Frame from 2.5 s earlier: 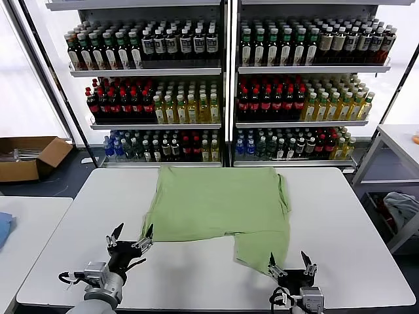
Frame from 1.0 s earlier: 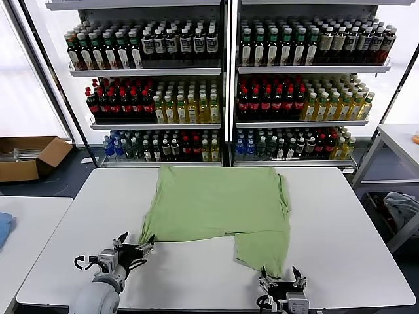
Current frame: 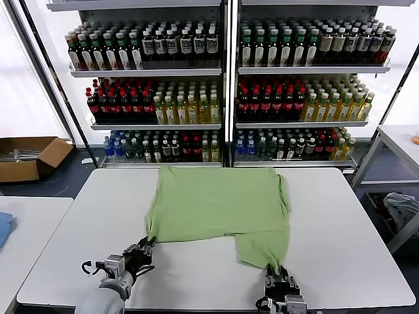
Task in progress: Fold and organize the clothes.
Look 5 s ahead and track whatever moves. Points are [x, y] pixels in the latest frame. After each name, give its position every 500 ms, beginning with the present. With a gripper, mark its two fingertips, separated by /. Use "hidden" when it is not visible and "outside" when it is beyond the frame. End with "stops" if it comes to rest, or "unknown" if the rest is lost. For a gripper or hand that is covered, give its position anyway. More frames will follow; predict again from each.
green T-shirt: [223, 208] [223, 209] [222, 204] [222, 198] [221, 193] [221, 190] stops
robot's left gripper: [148, 240]/[155, 240] [153, 240]/[154, 240] [152, 227]/[153, 227] [149, 212]/[151, 212] [153, 200]/[154, 199] [161, 191]/[162, 191] [163, 188]/[164, 188] [162, 187]/[165, 187] [152, 188]/[168, 189] [144, 191]/[166, 192] [146, 194]/[168, 195]
robot's right gripper: [282, 271]/[269, 271] [276, 268]/[274, 268] [280, 244]/[278, 244] [284, 222]/[282, 222] [285, 200]/[283, 200] [283, 184]/[281, 184] [275, 182]/[274, 182] [271, 185]/[268, 185] [277, 184]/[262, 184] [293, 184]/[270, 181] [304, 200]/[279, 198]

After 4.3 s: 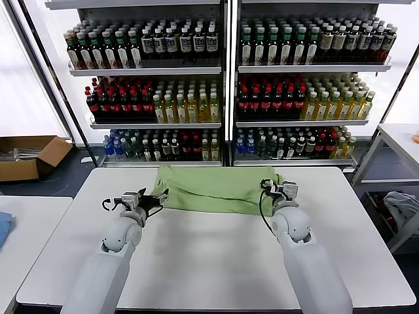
green T-shirt: [221, 189] [221, 189] [221, 189] [221, 189] [221, 190] [222, 191] [223, 197] [225, 211] [225, 229] [223, 236] [223, 236]
robot's left gripper: [146, 189]/[167, 190] [146, 193]/[167, 194] [146, 195]/[168, 196] [145, 198]/[167, 199] [155, 202]/[165, 203] [161, 206]/[162, 206] [157, 208]/[158, 208] [153, 230]/[154, 230] [148, 258]/[149, 258] [144, 268]/[148, 269] [131, 255]/[153, 256]
robot's right gripper: [288, 182]/[265, 179] [303, 195]/[279, 192] [301, 204]/[277, 202] [296, 206]/[273, 205] [290, 211]/[278, 211] [286, 215]/[284, 215] [288, 218]/[286, 217] [296, 235]/[294, 234] [303, 257]/[300, 257] [300, 268]/[292, 268] [314, 253]/[288, 252]

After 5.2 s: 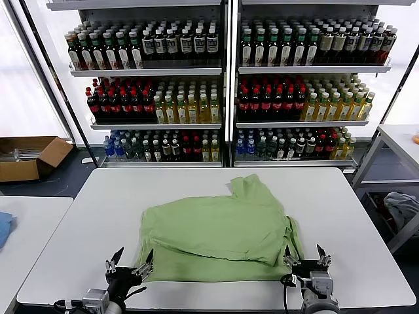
robot's left gripper: [124, 248]/[152, 250] [124, 238]/[152, 239] [128, 222]/[153, 224] [133, 206]/[156, 209] [137, 199]/[159, 202] [139, 197]/[161, 200] [140, 204]/[162, 206] [146, 208]/[163, 209] [156, 210]/[162, 210] [159, 209]/[160, 209] [159, 202]/[160, 202]
robot's right gripper: [317, 245]/[288, 244] [309, 228]/[283, 228] [292, 205]/[267, 205] [279, 181]/[257, 180] [271, 170]/[250, 168] [267, 168]/[246, 166] [267, 172]/[247, 170] [265, 175]/[245, 174] [264, 181]/[247, 180] [262, 184]/[257, 184] [262, 182]/[261, 181]

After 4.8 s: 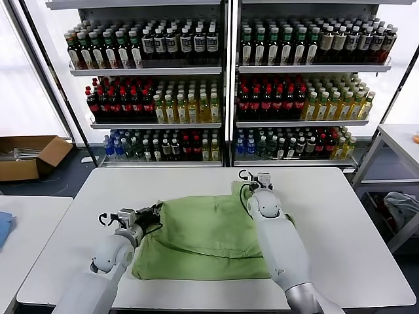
green T-shirt: [221, 236] [220, 236] [218, 236] [217, 239] [216, 245] [219, 252] [221, 254] [221, 254] [221, 254] [222, 254] [216, 254]
robot's left gripper: [160, 203]/[162, 204] [157, 201]/[158, 201] [152, 203]/[153, 203] [152, 206]/[154, 206] [151, 215]/[152, 215] [150, 232]/[152, 233] [146, 237]/[153, 239] [127, 234]/[151, 238] [127, 245]/[154, 244] [139, 255]/[154, 254] [142, 254]/[144, 254]
robot's right gripper: [261, 183]/[260, 183] [262, 178]/[260, 178] [266, 173]/[265, 173] [278, 189]/[276, 188] [292, 216]/[291, 215] [296, 239]/[295, 239] [296, 247]/[292, 246] [311, 240]/[290, 237] [313, 232]/[284, 228] [312, 229]/[283, 225] [314, 226]/[285, 221]

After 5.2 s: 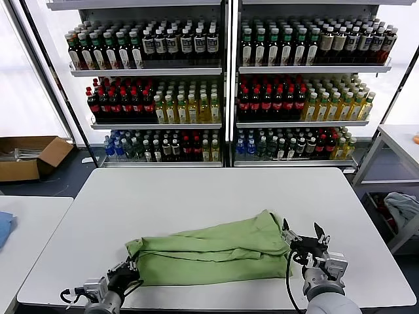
green T-shirt: [213, 254] [160, 248] [157, 245] [170, 246] [178, 246] [186, 247] [190, 247] stops
robot's left gripper: [135, 252]/[137, 252] [84, 230]/[86, 230] [102, 216]/[104, 217] [159, 223]/[160, 224] [193, 228]/[195, 229] [208, 232]/[210, 233] [223, 245]/[237, 249] [208, 228]/[233, 228] [144, 220]/[169, 220] [137, 224]/[162, 224] [144, 231]/[166, 229]
robot's right gripper: [314, 224]/[285, 219] [315, 218]/[286, 214] [320, 221]/[291, 215] [328, 229]/[298, 222] [333, 238]/[302, 229] [331, 241]/[300, 233] [328, 241]/[297, 234] [322, 240]/[292, 233] [316, 235]/[287, 229] stops

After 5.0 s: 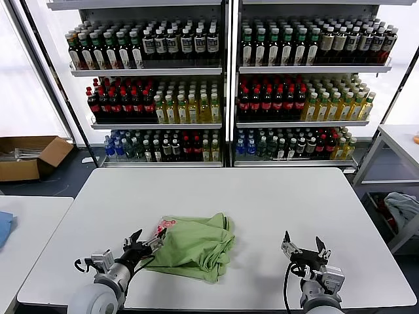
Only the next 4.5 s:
green T-shirt: [191, 247] [191, 247] [191, 247] [187, 245] [124, 232] [124, 227] [123, 222] [139, 223] [170, 230] [177, 232]
robot's left gripper: [144, 231]/[166, 229] [148, 237]/[170, 236] [157, 239]/[167, 238] [156, 236]/[158, 236] [92, 222]/[94, 221] [39, 199]/[41, 199] [82, 196]/[84, 196] [173, 219]/[175, 220] [200, 214]/[207, 216] [182, 200]/[204, 202]
robot's right gripper: [315, 238]/[286, 231] [314, 239]/[285, 232] [313, 237]/[284, 231] [313, 234]/[285, 228] [314, 229]/[285, 223] [314, 231]/[286, 225] [316, 237]/[288, 230] [321, 241]/[292, 234] [317, 243]/[288, 236] [290, 237]/[264, 231]

